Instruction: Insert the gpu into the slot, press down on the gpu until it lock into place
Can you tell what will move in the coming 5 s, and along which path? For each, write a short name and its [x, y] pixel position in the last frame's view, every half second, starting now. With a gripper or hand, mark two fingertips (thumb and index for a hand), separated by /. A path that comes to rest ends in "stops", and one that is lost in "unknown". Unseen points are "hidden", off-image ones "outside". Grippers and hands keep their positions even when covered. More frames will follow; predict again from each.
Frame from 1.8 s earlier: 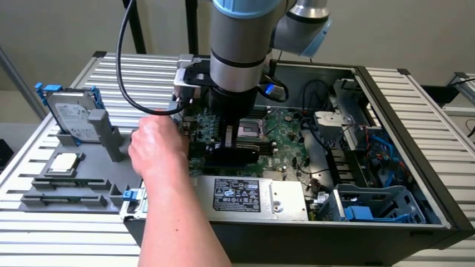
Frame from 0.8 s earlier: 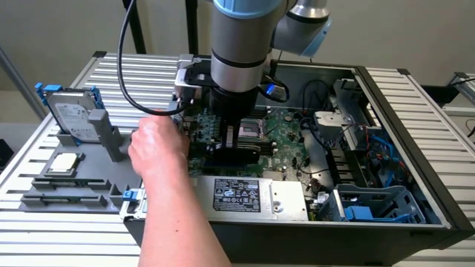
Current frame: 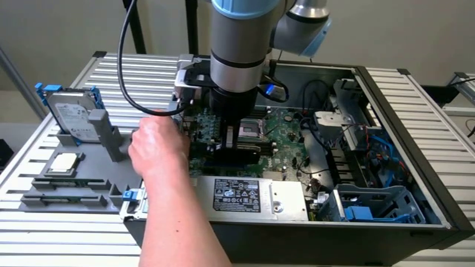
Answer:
hand on the left: [186, 142]/[171, 129] [186, 142]/[171, 129] [186, 142]/[171, 129] [187, 140]/[170, 127] [187, 138]/[169, 123] [187, 137]/[167, 121] [187, 136]/[167, 120] [186, 135]/[166, 120] stops

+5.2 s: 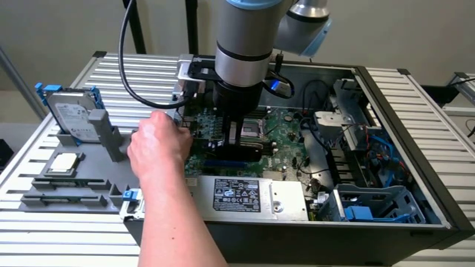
hand on the left: [186, 131]/[165, 118] [185, 124]/[162, 113] [183, 117]/[158, 109] [181, 110]/[155, 104] [180, 106]/[153, 102] outside outside outside outside outside outside

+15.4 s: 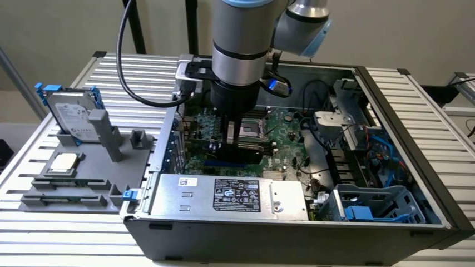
black graphics card: [230, 154] [230, 154] [231, 152] [234, 149] [240, 145] [243, 144] stops
hand on the right: outside outside outside outside outside outside [307, 143]/[306, 134] [290, 142]/[291, 132] [269, 141]/[272, 128] [252, 140]/[258, 125] [251, 141]/[257, 126]
gripper: [227, 144]/[227, 150] [227, 144]/[227, 150] [228, 142]/[228, 149] [230, 139]/[230, 145] [236, 135]/[236, 141] [240, 130]/[239, 136] stops

